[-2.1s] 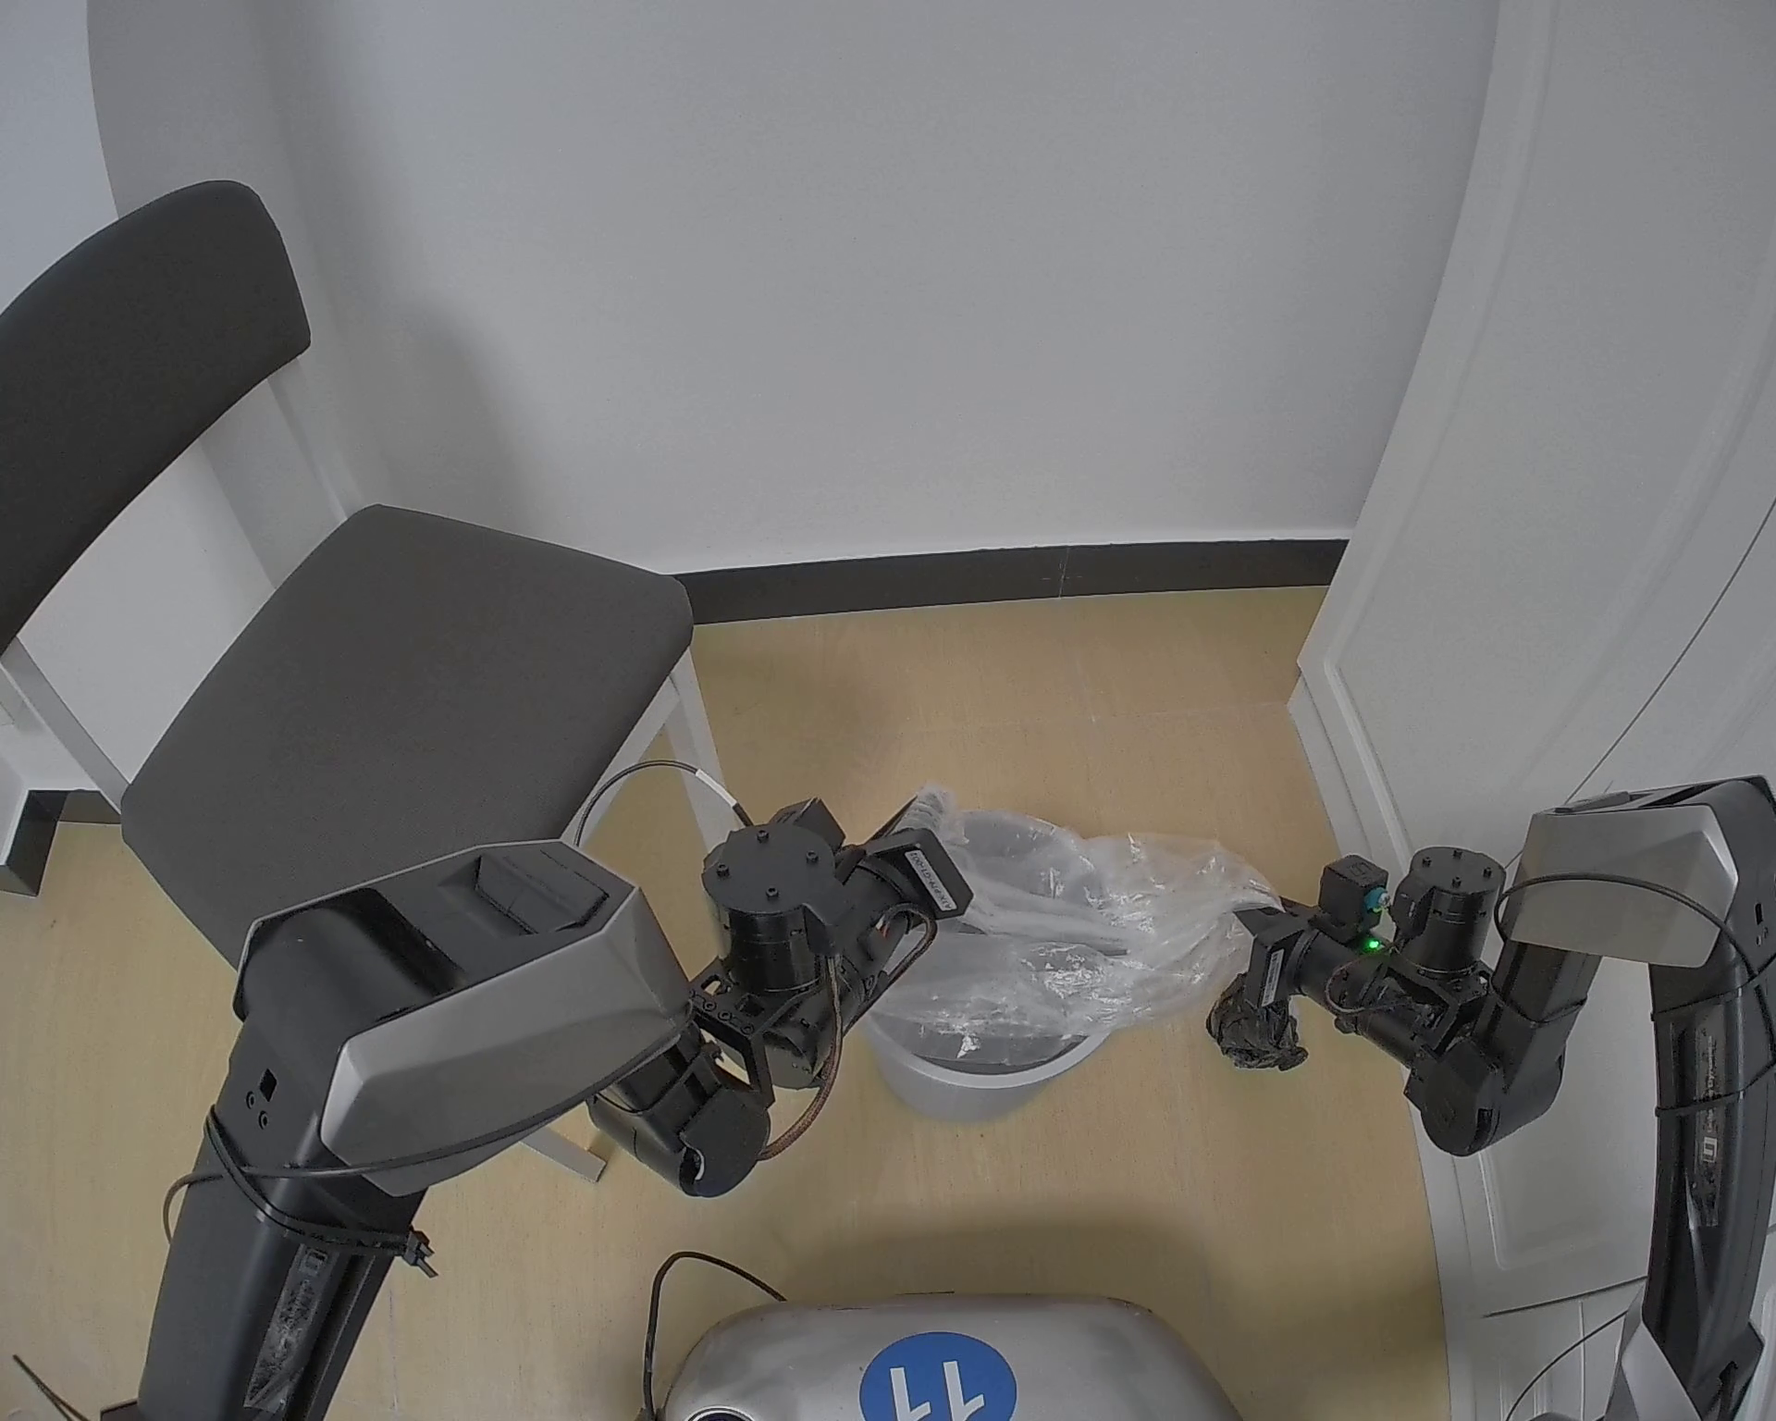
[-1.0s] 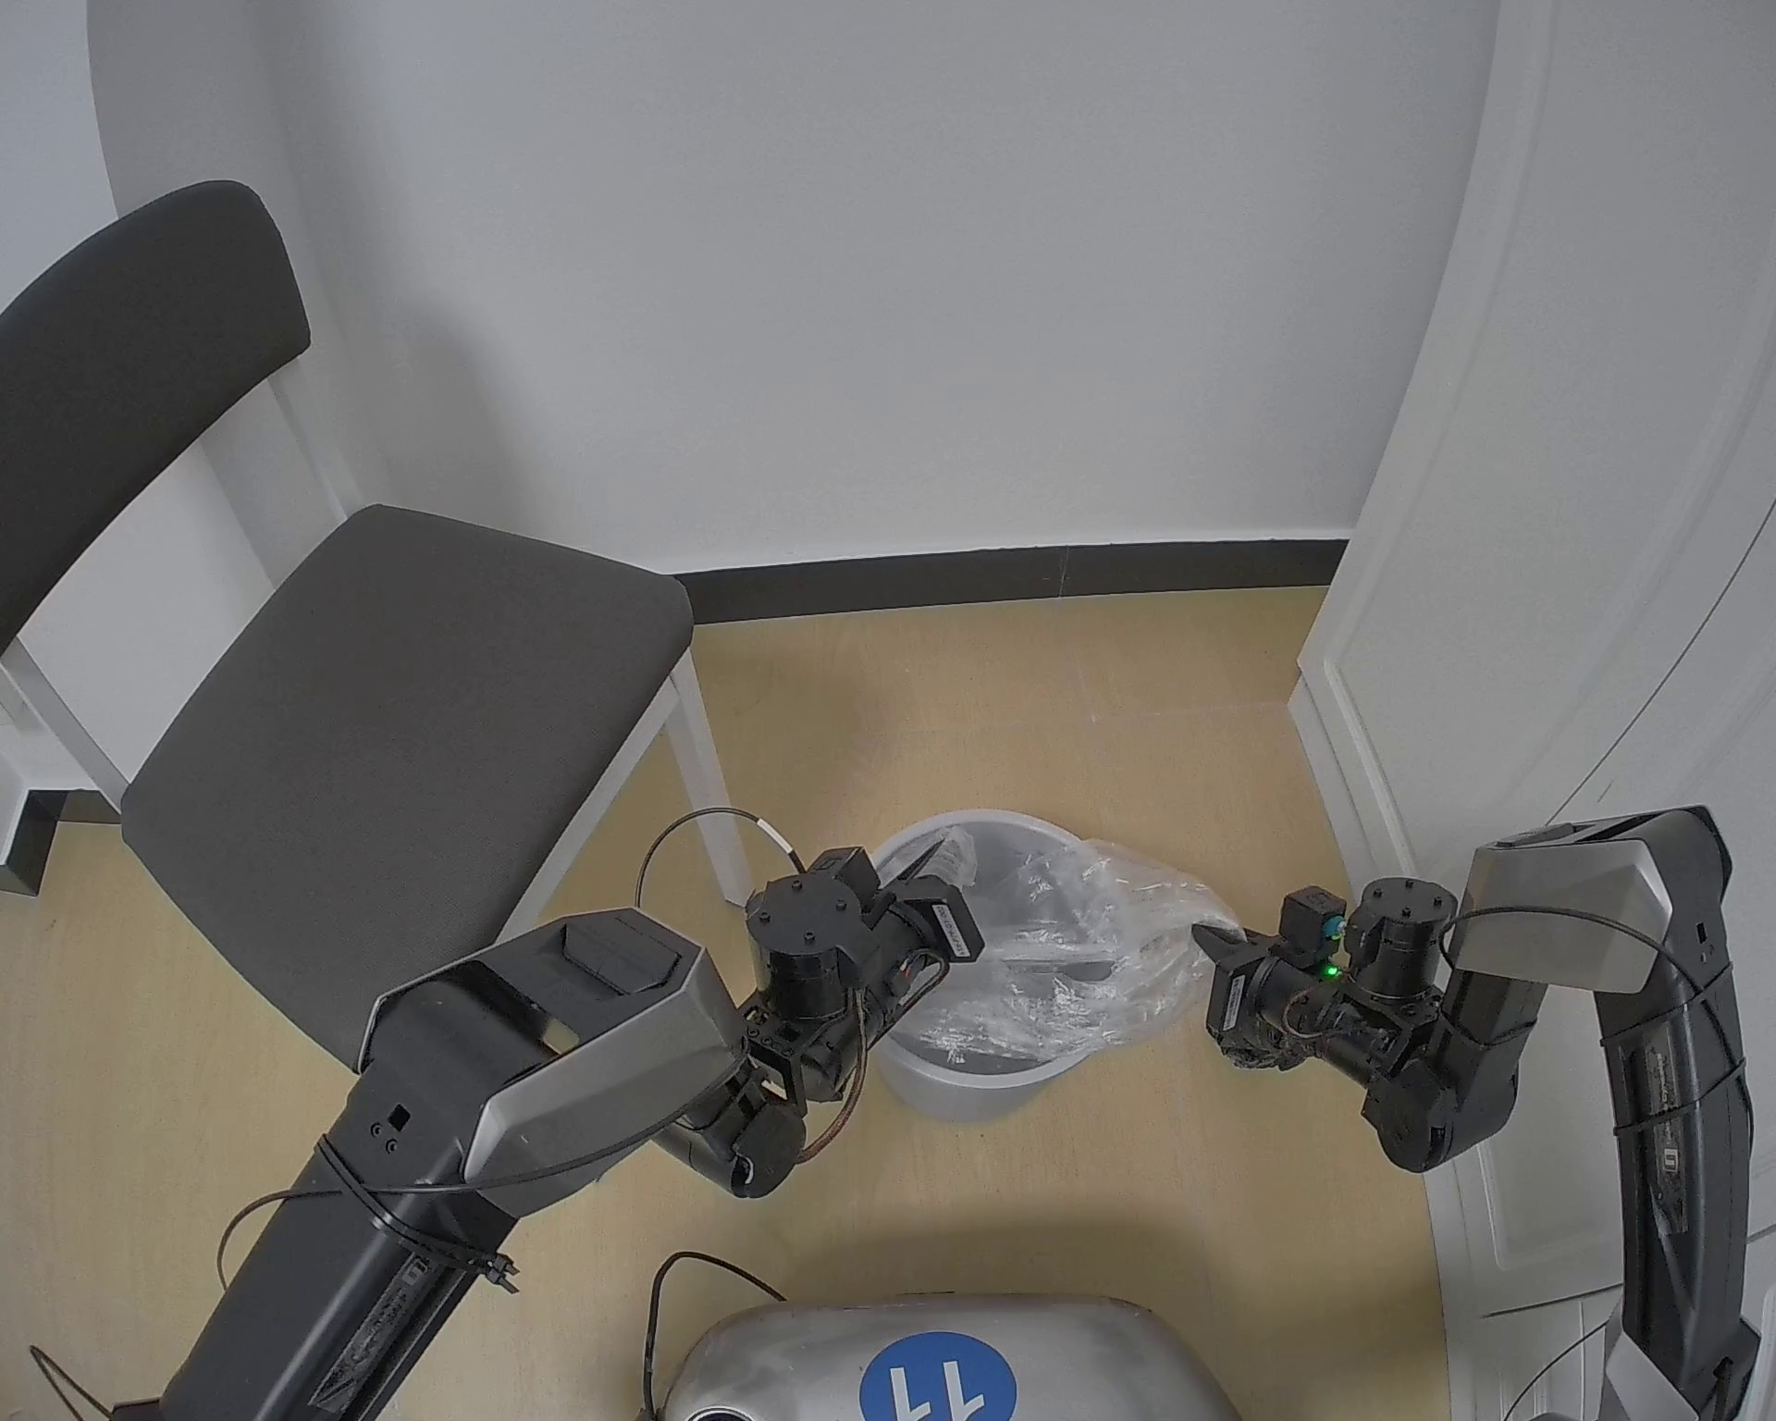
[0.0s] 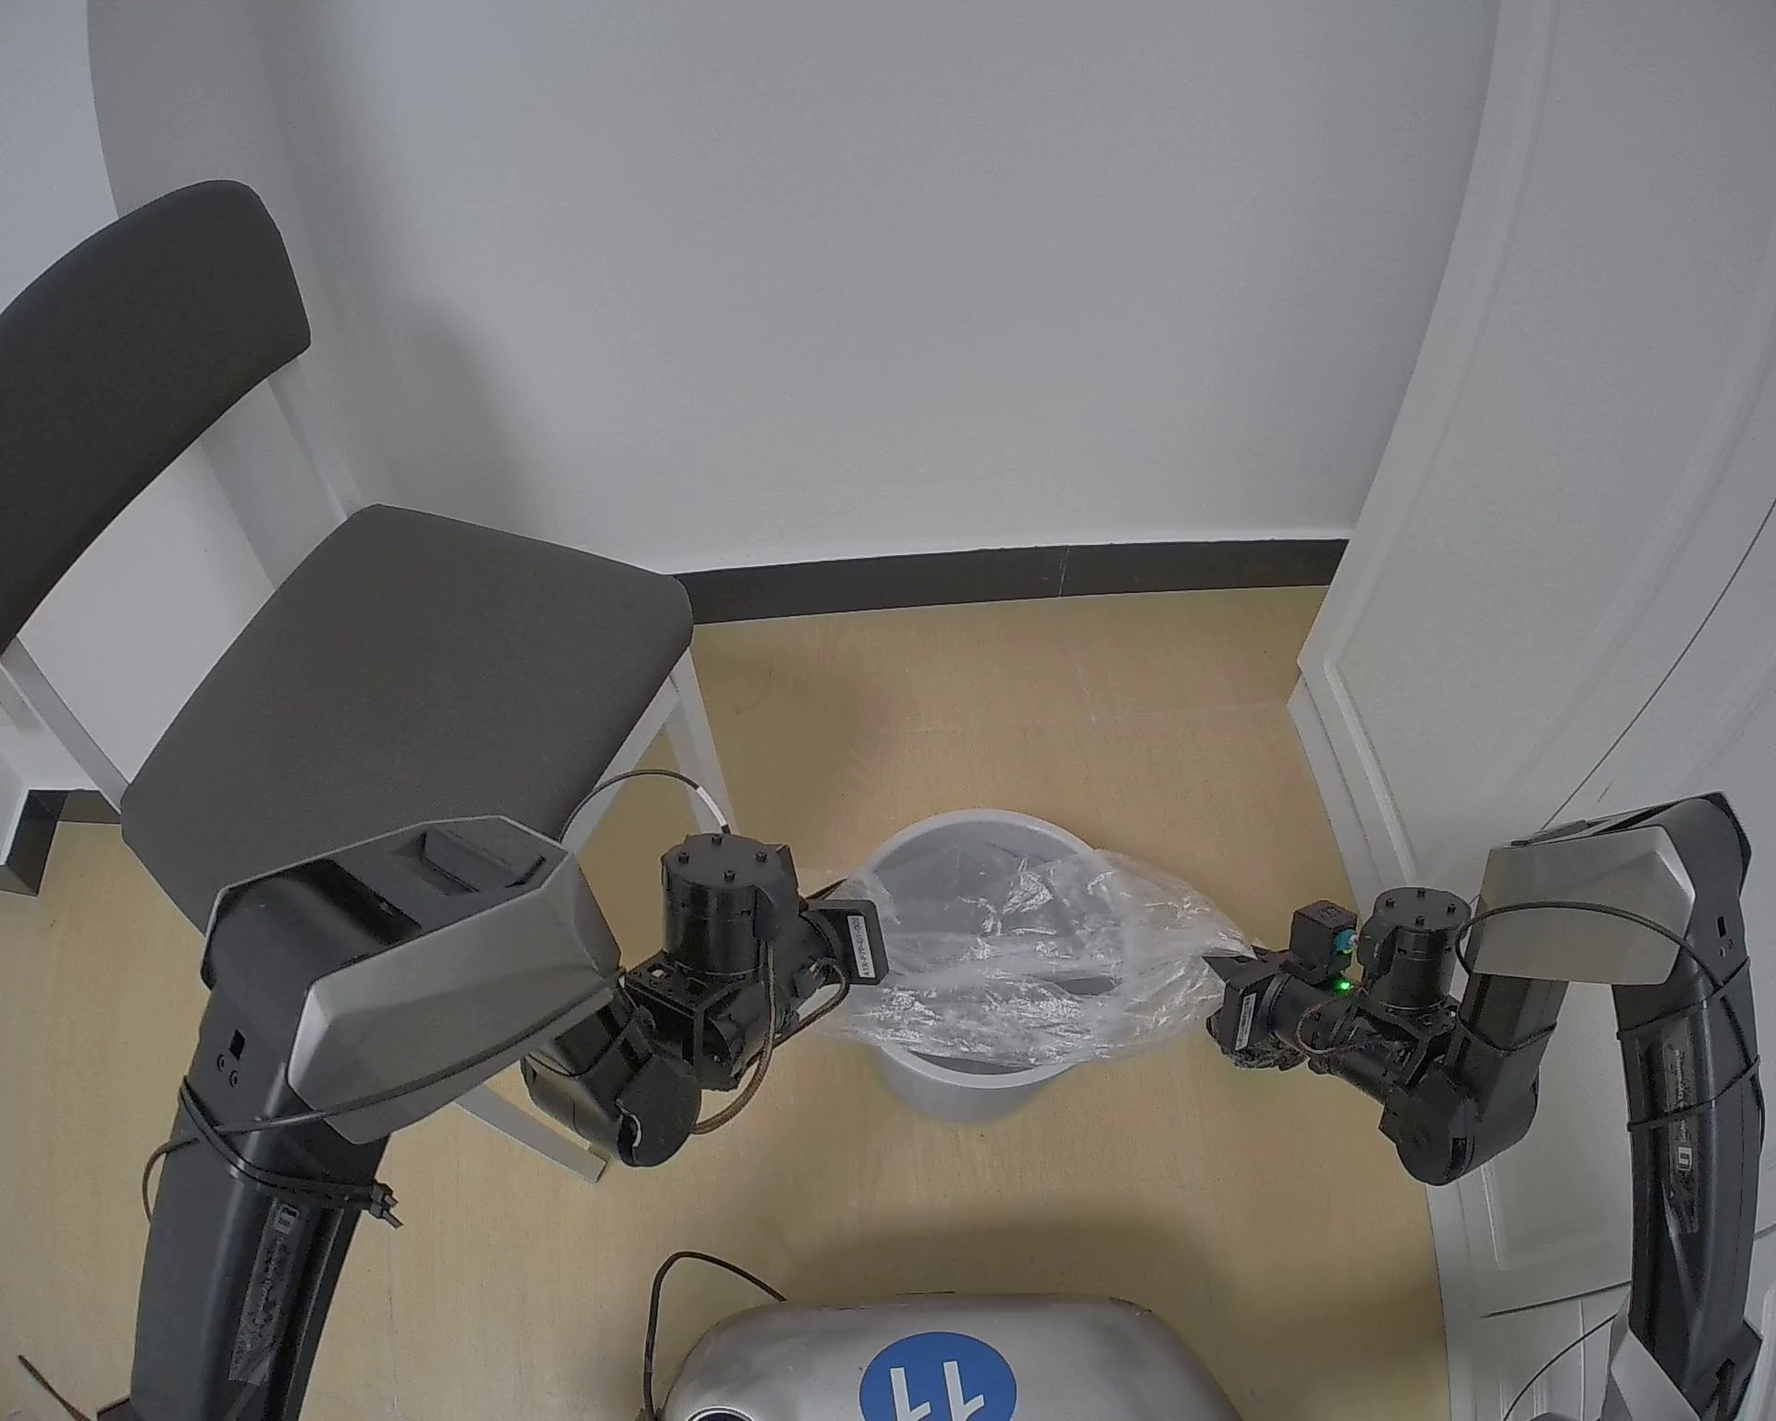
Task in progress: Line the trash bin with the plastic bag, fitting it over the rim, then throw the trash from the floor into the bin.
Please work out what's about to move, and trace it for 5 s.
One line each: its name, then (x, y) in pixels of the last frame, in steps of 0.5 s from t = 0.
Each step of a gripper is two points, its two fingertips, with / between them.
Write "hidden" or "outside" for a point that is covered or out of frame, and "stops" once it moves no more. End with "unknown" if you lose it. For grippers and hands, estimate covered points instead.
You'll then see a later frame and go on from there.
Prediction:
clear plastic bag: (1027, 960) (1019, 960) (1002, 960) (993, 972) (993, 998) (987, 1009) (988, 1005) (991, 993) (992, 970) (998, 978) (1005, 986)
robot's left gripper: (849, 890)/(855, 890) (801, 880)/(808, 880) (748, 882)/(755, 881) (711, 921)/(719, 920) (698, 970)/(705, 970) (677, 979)/(684, 979) (687, 1008)/(694, 1009) (730, 949)/(737, 949) (739, 883)/(746, 882) (756, 906)/(762, 906) (752, 916)/(759, 915)
robot's right gripper: (1208, 949)/(1213, 947) (1234, 975)/(1239, 974) (1251, 947)/(1256, 946) (1263, 982)/(1268, 980) (1274, 1026)/(1279, 1023) (1288, 1041)/(1293, 1038) (1280, 1043)/(1285, 1040) (1246, 996)/(1251, 993) (1218, 974)/(1223, 973) (1235, 996)/(1241, 994) (1254, 1018)/(1259, 1016)

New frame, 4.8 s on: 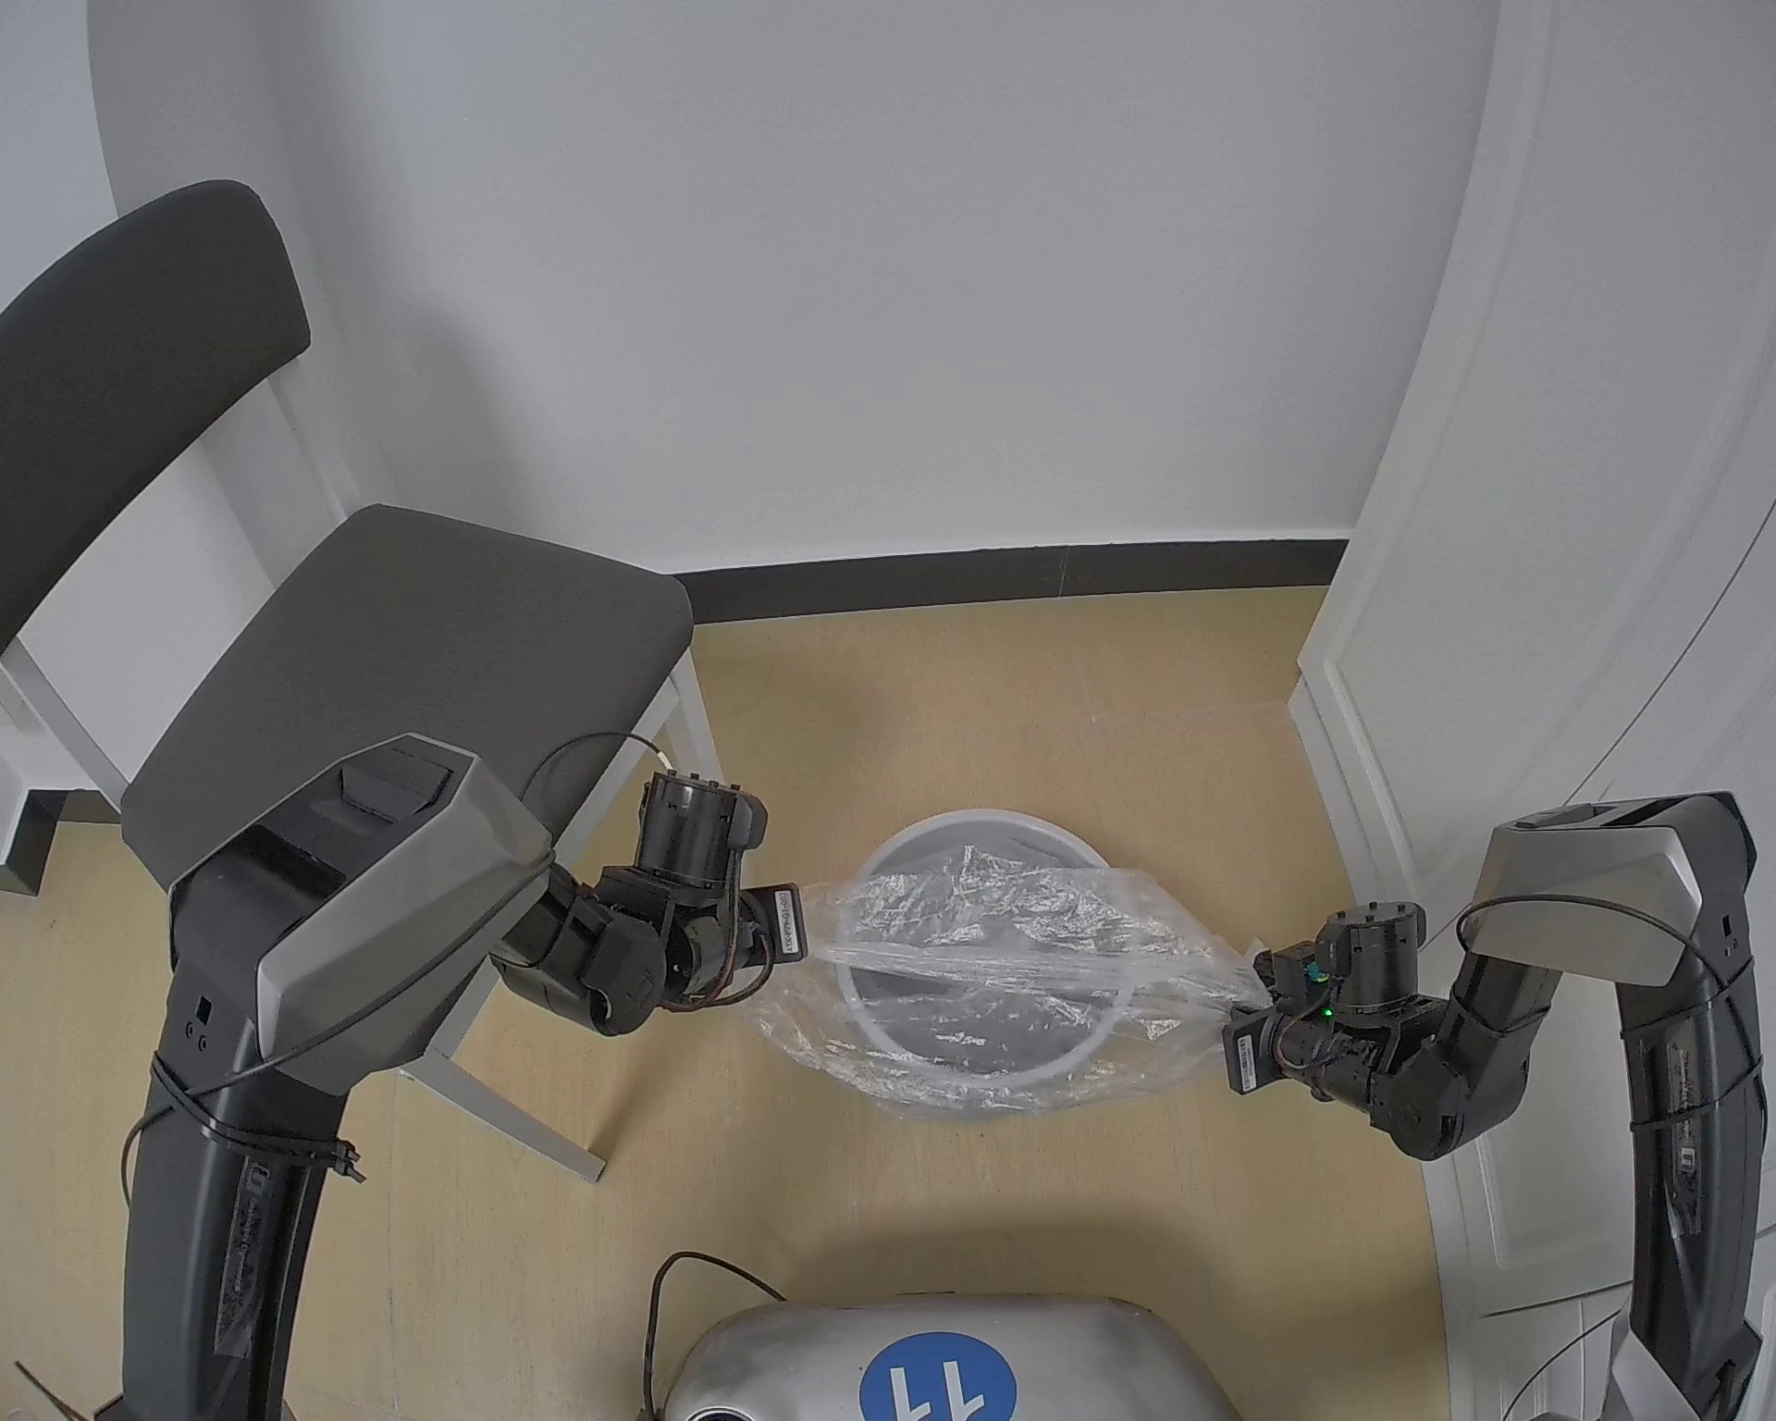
robot's left gripper: (755, 918)/(761, 917) (754, 911)/(761, 910) (752, 906)/(759, 905) (747, 913)/(754, 912) (740, 913)/(746, 912) (737, 912)/(751, 910) (665, 923)/(787, 932) (630, 935)/(756, 975) (607, 893)/(738, 931) (591, 873)/(724, 910) (586, 868)/(718, 903)
robot's right gripper: (1241, 1013)/(1246, 1011) (1222, 1037)/(1299, 1001) (1204, 1069)/(1284, 1020) (1294, 1070)/(1332, 1023) (1301, 1050)/(1343, 1014) (1267, 961)/(1334, 935) (1229, 907)/(1343, 870) (1070, 962)/(1180, 865) (978, 1006)/(1062, 892) (1002, 978)/(1056, 909) (1034, 871)/(1038, 866)

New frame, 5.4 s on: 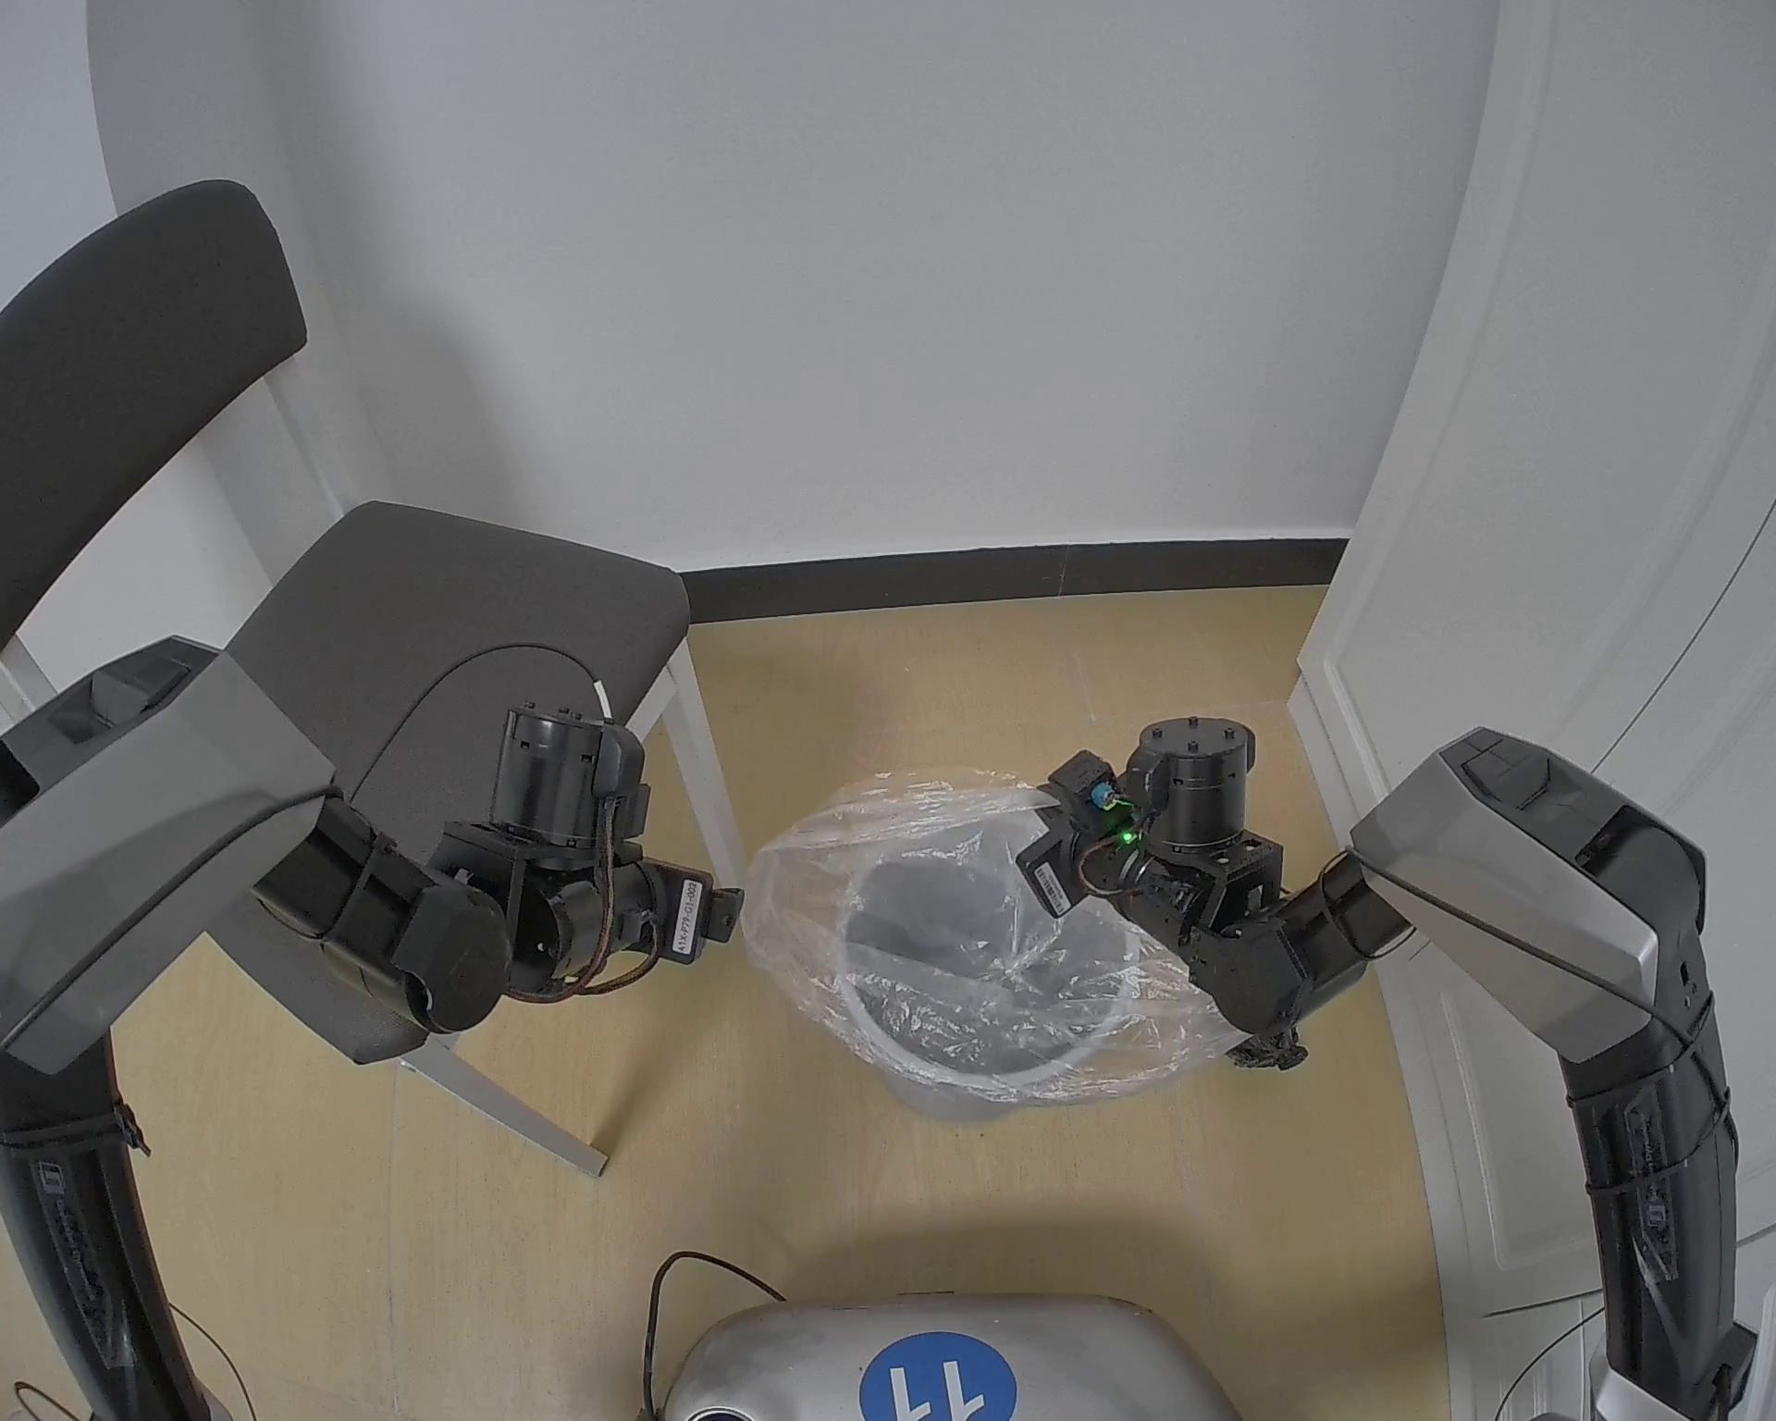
clear plastic bag: (985, 944) (983, 948) (979, 957) (980, 948) (986, 928) (988, 945) (989, 994) (994, 997) (996, 999) (993, 999) (991, 1016)
gray round trash bin: (982, 963) (982, 963) (982, 963) (982, 963) (982, 963) (981, 971) (977, 1002) stops
robot's left gripper: (589, 856)/(721, 890) (591, 858)/(722, 891) (593, 861)/(724, 897) (594, 863)/(725, 899) (598, 849)/(728, 883) (602, 841)/(732, 873) (615, 853)/(745, 884) (681, 878)/(809, 893) (711, 884)/(833, 887) (703, 868)/(818, 859) (695, 907)/(806, 891)
robot's right gripper: (1041, 799)/(1046, 795) (1052, 775)/(1058, 771) (1027, 832)/(1032, 829) (1039, 798)/(1044, 795) (1071, 761)/(1076, 759) (1065, 770)/(1102, 755) (1069, 848)/(1172, 794) (1110, 835)/(1222, 823) (1124, 899)/(1231, 897) (1124, 914)/(1228, 914) (1131, 921)/(1234, 922)

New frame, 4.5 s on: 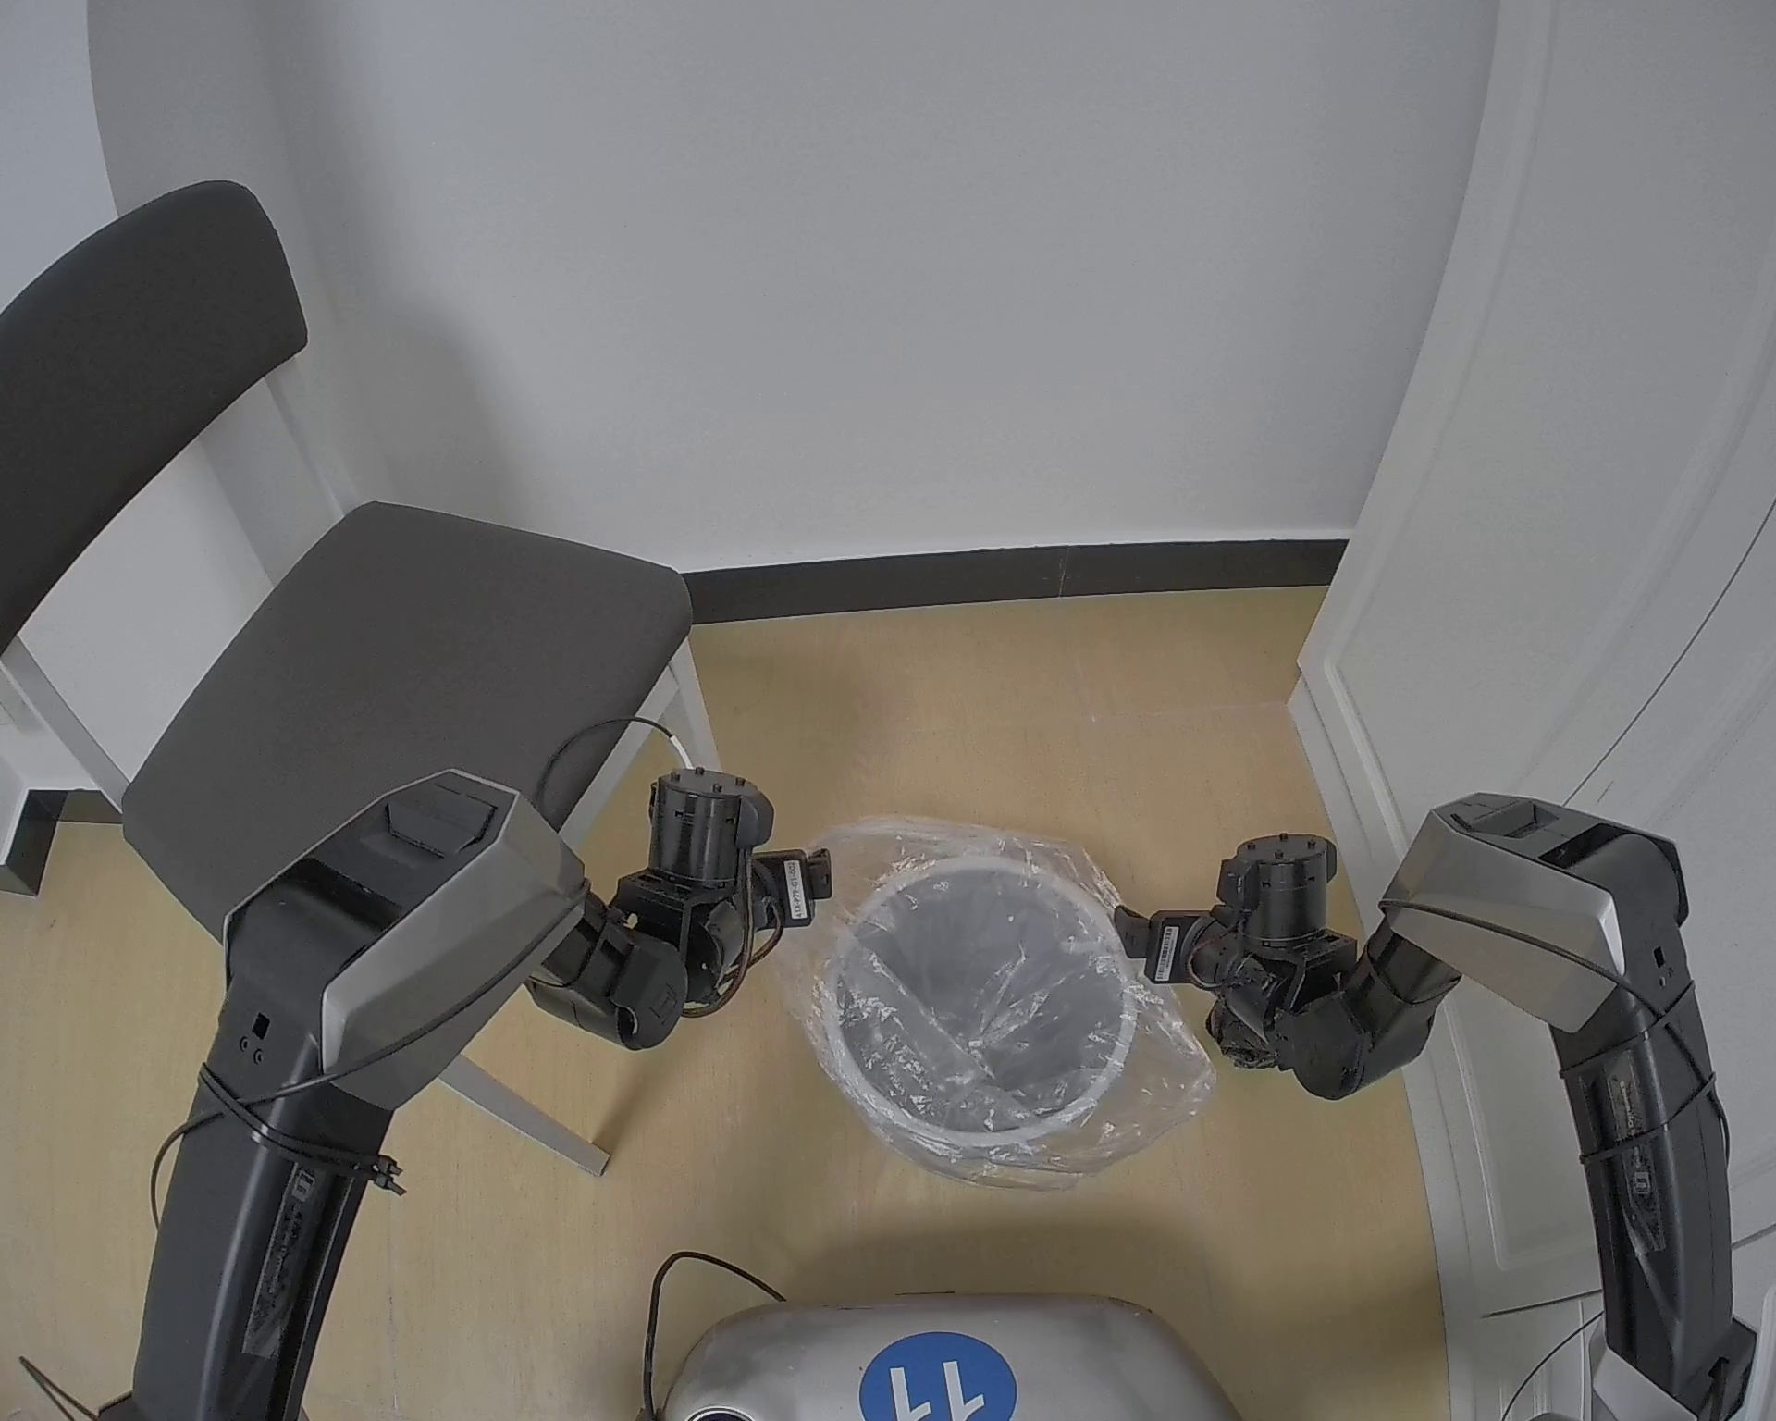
robot's left gripper: (703, 868)/(818, 859) (695, 907)/(806, 891) (672, 951)/(783, 937) (643, 947)/(766, 951) (657, 947)/(777, 981) (661, 961)/(777, 992) (670, 957)/(784, 979) (675, 953)/(789, 968) (672, 965)/(785, 983) (659, 951)/(778, 977) (658, 932)/(781, 960)
robot's right gripper: (1124, 914)/(1228, 914) (1131, 921)/(1234, 922) (1142, 932)/(1244, 932) (1165, 903)/(1273, 895) (1177, 1018)/(1275, 968) (1171, 1010)/(1266, 966) (1152, 940)/(1246, 904) (1138, 924)/(1232, 900) (1143, 944)/(1237, 920) (1185, 931)/(1283, 897) (1019, 1004)/(1124, 951)

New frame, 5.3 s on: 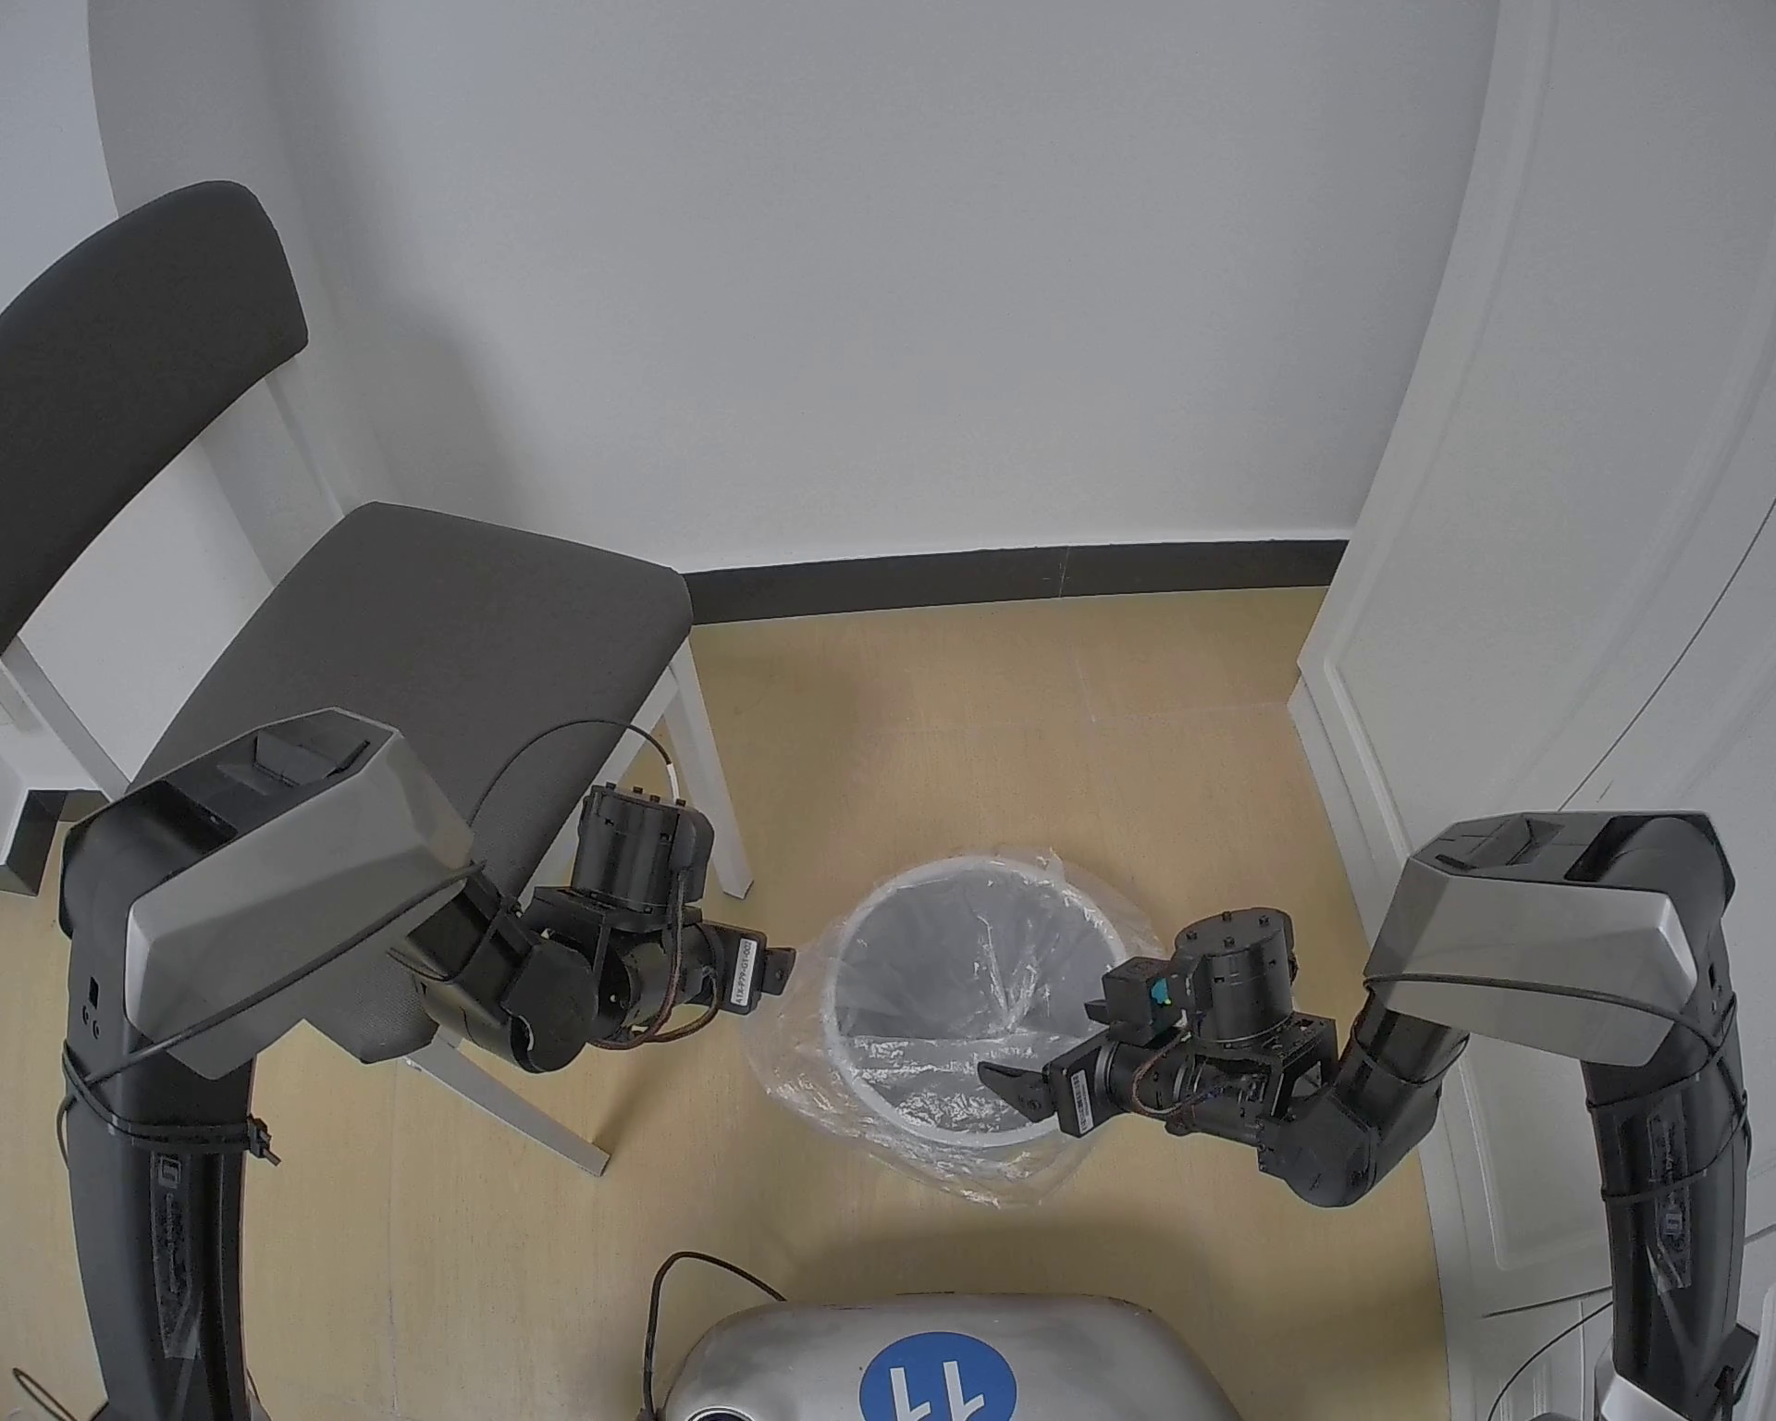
clear plastic bag: (968, 1024) (964, 1026) (963, 1040) (963, 1048) (967, 1022) (973, 994) (981, 982) (989, 977) stops
gray round trash bin: (977, 1002) (977, 1002) (977, 1002) (977, 1002) (975, 986) (981, 965) (986, 955) stops
robot's right gripper: (989, 1068)/(1091, 1010) (1009, 1053)/(1036, 1036) (1017, 1107)/(1022, 1103) (1011, 1182)/(1016, 1177) (1030, 1127)/(1035, 1123) (1066, 1071)/(1071, 1068) (1113, 1025)/(1118, 1022) (1110, 1037)/(1121, 1031) (1076, 1068)/(1168, 1004) (1063, 1100)/(1150, 1029) (1158, 965)/(1247, 907)

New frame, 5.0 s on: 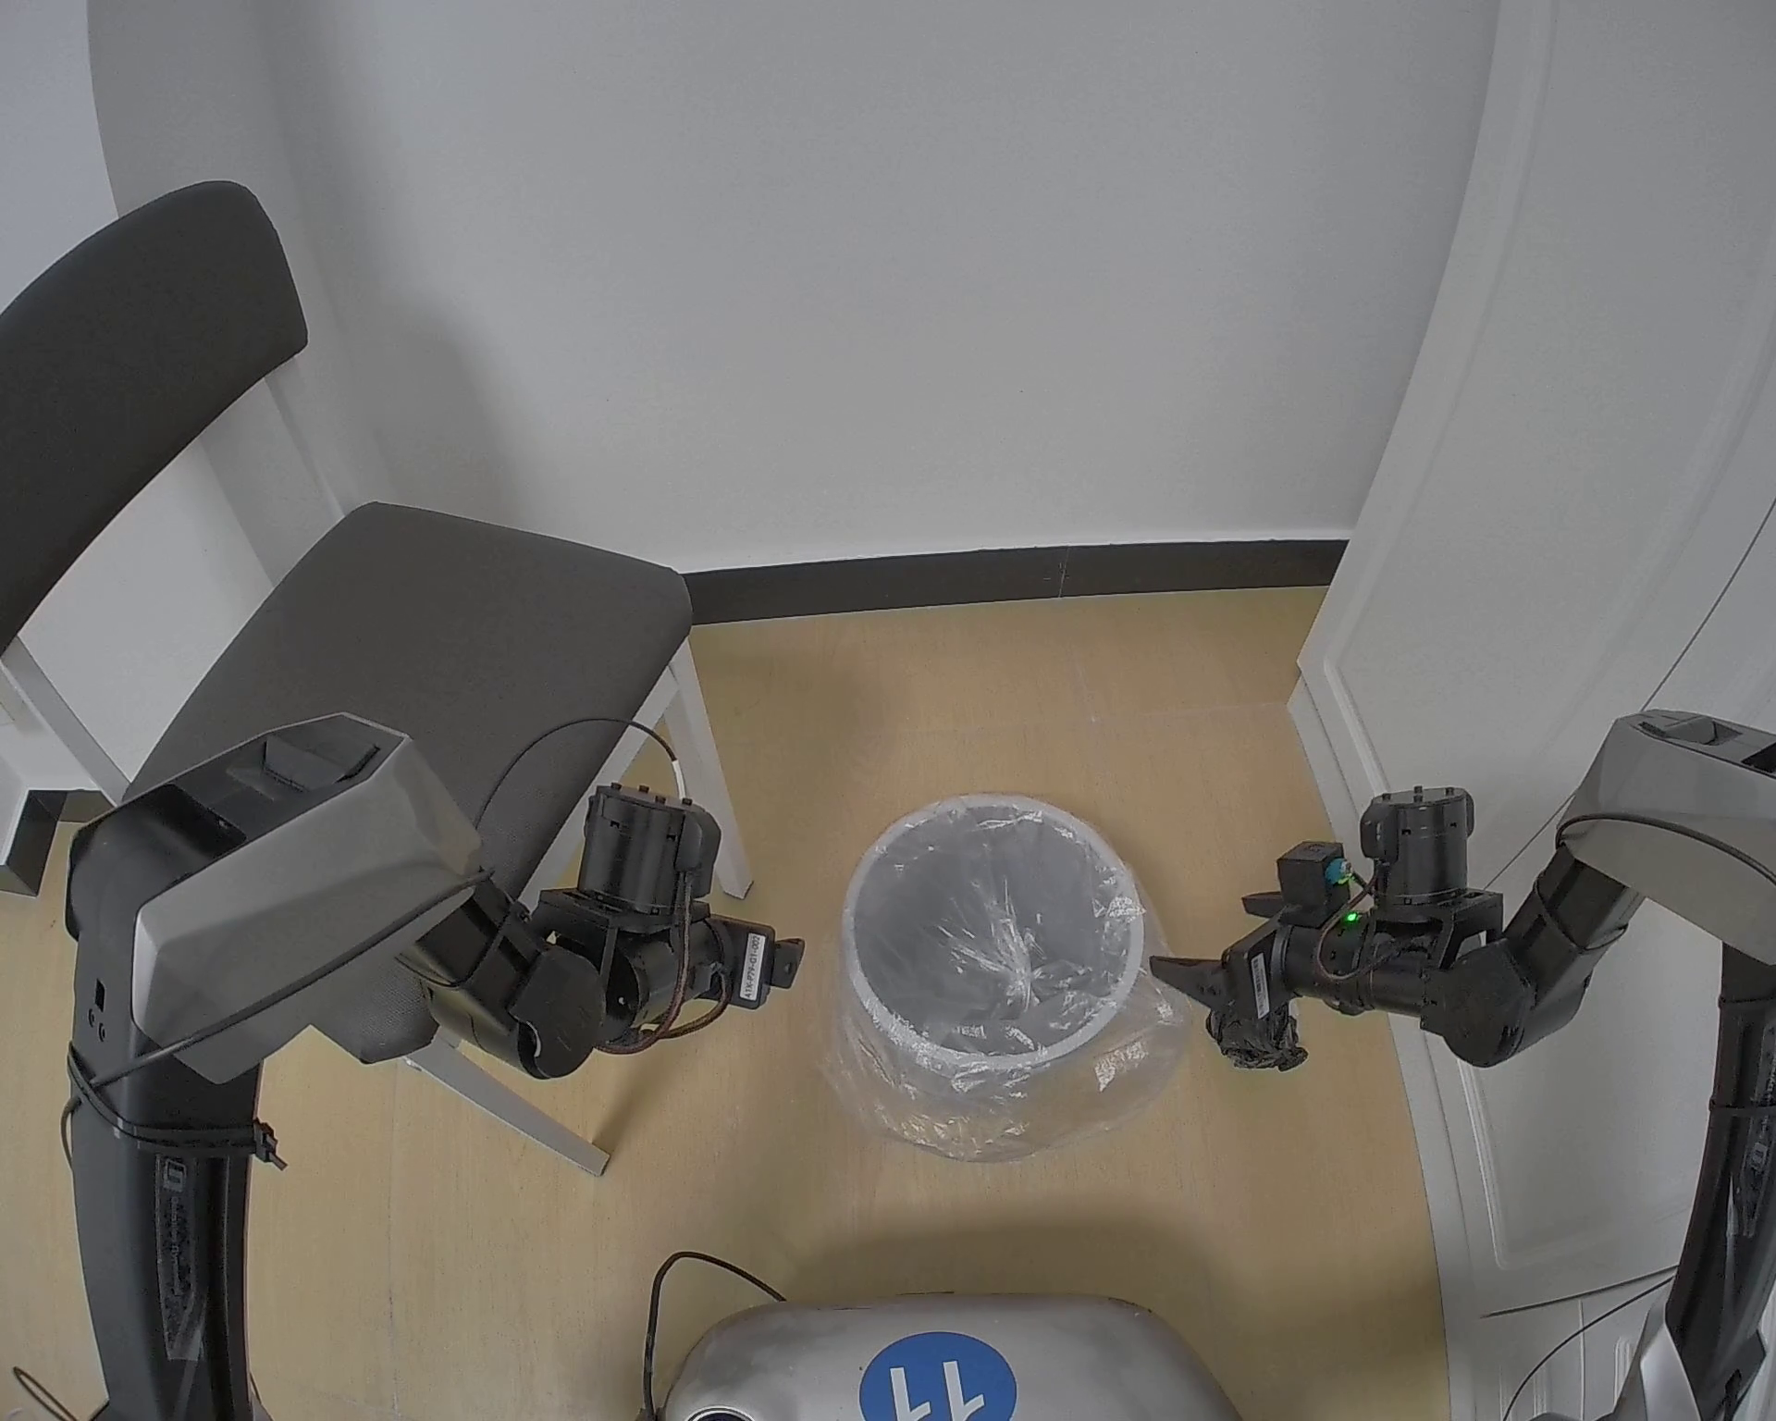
robot's right gripper: (1158, 965)/(1247, 907) (1158, 972)/(1249, 927) (1135, 980)/(1221, 935) (1104, 971)/(1181, 921) (1140, 986)/(1219, 935) (1170, 921)/(1257, 872) (1130, 934)/(1212, 880) (1097, 939)/(1175, 884) (1145, 936)/(1225, 882) (1175, 1004)/(1252, 935) (1119, 1009)/(1190, 937)

